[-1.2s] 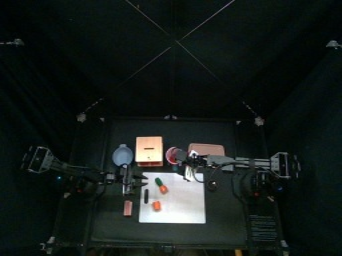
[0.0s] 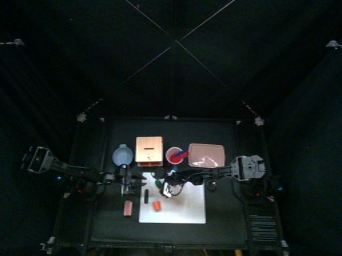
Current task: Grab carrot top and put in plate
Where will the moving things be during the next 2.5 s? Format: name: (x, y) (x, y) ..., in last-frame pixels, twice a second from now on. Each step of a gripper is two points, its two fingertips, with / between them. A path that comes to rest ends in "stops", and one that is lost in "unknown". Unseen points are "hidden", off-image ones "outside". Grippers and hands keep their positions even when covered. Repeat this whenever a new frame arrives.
toy carrot top with green leaves: (162, 187) (160, 188) (161, 188) (179, 180) (193, 166) (200, 156)
robot's right gripper: (159, 194)/(162, 185) (161, 194)/(164, 185) (164, 192)/(166, 183) (186, 183)/(188, 175) (198, 163)/(202, 156) (198, 161)/(203, 153)

